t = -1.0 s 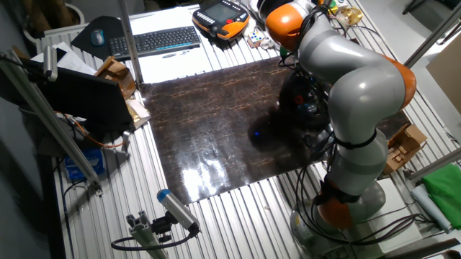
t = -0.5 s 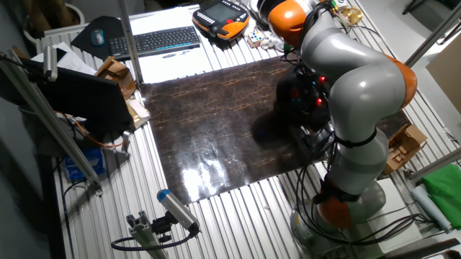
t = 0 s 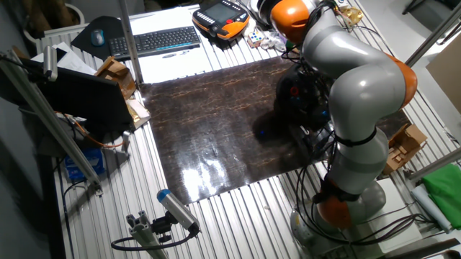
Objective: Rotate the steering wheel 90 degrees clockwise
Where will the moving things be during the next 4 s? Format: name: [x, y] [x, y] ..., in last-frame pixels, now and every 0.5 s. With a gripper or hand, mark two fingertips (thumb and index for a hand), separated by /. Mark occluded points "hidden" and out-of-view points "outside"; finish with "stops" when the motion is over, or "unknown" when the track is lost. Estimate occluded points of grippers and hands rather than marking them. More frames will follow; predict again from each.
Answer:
human hand: outside outside outside outside outside [183, 1]/[188, 4] [183, 5]/[186, 8] [183, 17]/[182, 21] [182, 29]/[178, 33]
gripper: [318, 61]/[316, 67] [316, 61]/[315, 67] [316, 55]/[313, 70] [308, 55]/[305, 74] [298, 68]/[297, 81] [293, 79]/[293, 83] [291, 84]/[291, 84] [289, 87]/[289, 87] [288, 89]/[288, 89]

